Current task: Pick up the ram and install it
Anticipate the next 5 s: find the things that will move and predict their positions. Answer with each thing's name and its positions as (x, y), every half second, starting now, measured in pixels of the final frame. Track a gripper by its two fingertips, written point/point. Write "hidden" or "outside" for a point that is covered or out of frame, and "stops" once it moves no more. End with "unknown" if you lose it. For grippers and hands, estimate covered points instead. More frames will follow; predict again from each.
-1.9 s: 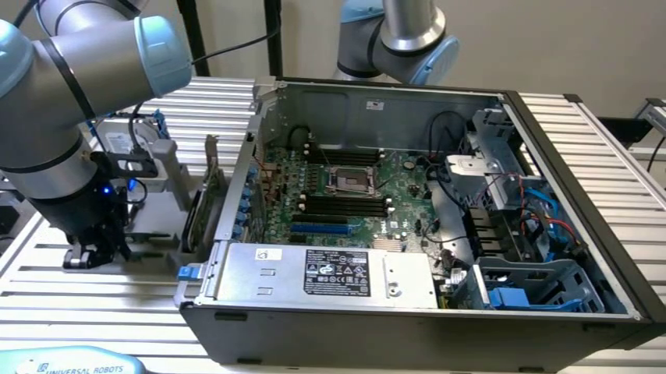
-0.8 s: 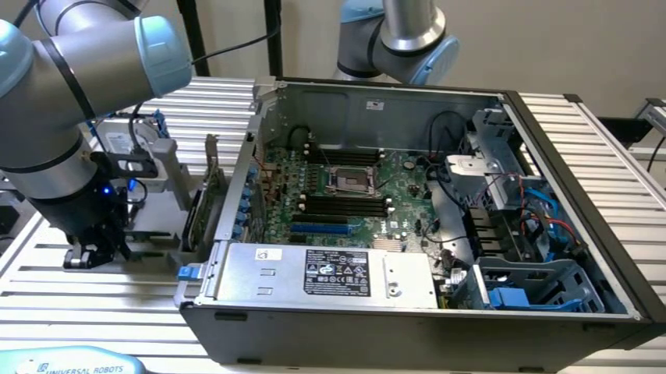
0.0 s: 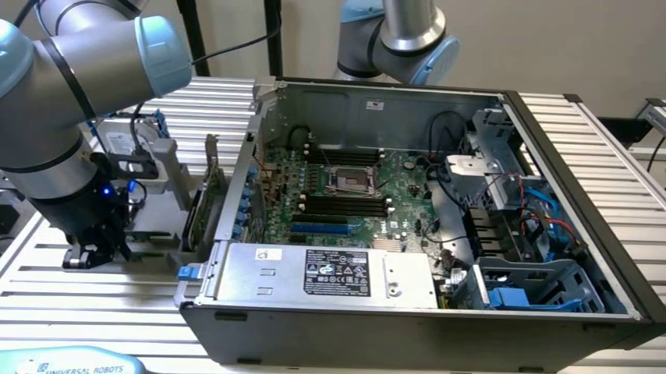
green RAM stick: (122, 257) (120, 254) (118, 252) (116, 250) (112, 245) (107, 237) (101, 229) (97, 219) (98, 207) (103, 194) (107, 181)
gripper: (121, 257)/(121, 259) (121, 256)/(120, 258) (120, 255)/(119, 257) (118, 252)/(117, 254) (116, 247)/(115, 249) (111, 239)/(110, 241) (108, 229)/(107, 231) (105, 219)/(104, 221) (105, 207)/(104, 209) (106, 195)/(105, 197) (110, 182)/(108, 184)

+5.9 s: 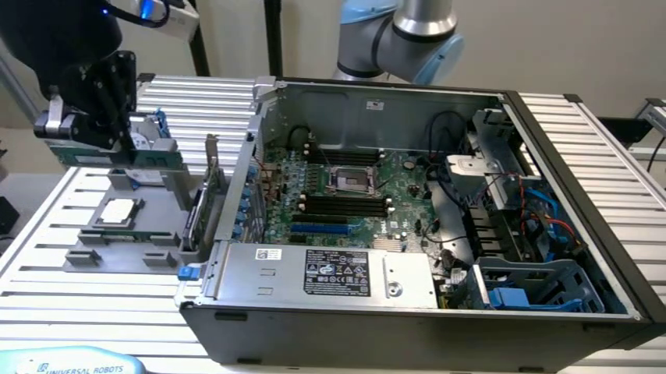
green RAM stick: (115, 158) (137, 156) (159, 155) (181, 154) (203, 152) (225, 151) (245, 149) (266, 147) (286, 145) (303, 143) (316, 140)
gripper: (128, 156)/(127, 159) (147, 150)/(145, 152) (169, 149)/(168, 151) (191, 149)/(190, 152) (213, 149)/(212, 151) (235, 149)/(234, 151) (256, 148)/(256, 151) (278, 147)/(278, 149) (298, 145)/(298, 147) (311, 141)/(310, 143) (321, 138)/(321, 140)

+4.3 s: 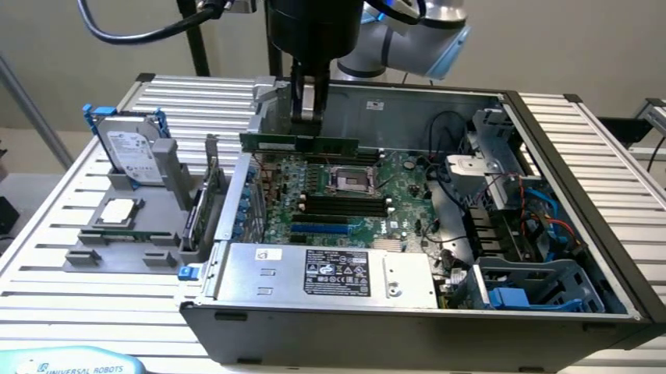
green RAM stick: (299, 144) (311, 141) (323, 138) (337, 137) (351, 138) stops
gripper: (306, 143)/(306, 145) (317, 139)/(317, 141) (328, 136)/(328, 138) (342, 135)/(343, 137) (357, 136)/(358, 138) stops

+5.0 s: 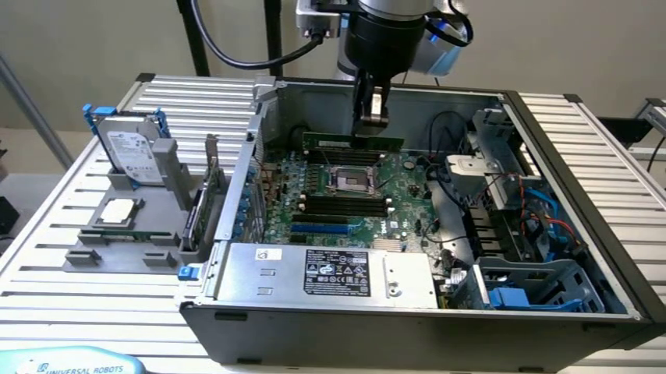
green RAM stick: (353, 142) (352, 147) (352, 151) (352, 156) (352, 159) (352, 163) (352, 166) (352, 170) (352, 174) (352, 179) (352, 183)
gripper: (357, 141)/(358, 143) (357, 145)/(357, 147) (356, 150)/(356, 151) (356, 154)/(356, 156) (356, 158)/(356, 160) (355, 162)/(355, 164) (355, 166)/(355, 167) (355, 169)/(355, 171) (355, 172)/(355, 173) (354, 176)/(354, 177) (356, 180)/(356, 182)

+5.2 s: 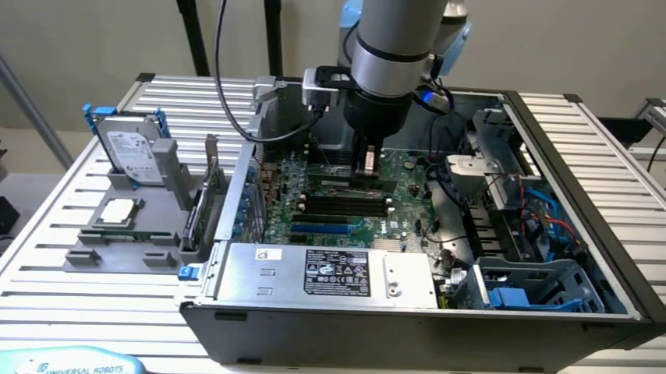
green RAM stick: (352, 185) (350, 189) (350, 192) (350, 194) (349, 195) (348, 198) (348, 200) stops
gripper: (356, 182)/(356, 183) (355, 186)/(355, 187) (354, 189)/(354, 190) (354, 190)/(354, 192) (353, 192)/(353, 193) (351, 195)/(351, 196) (351, 198)/(351, 200) stops

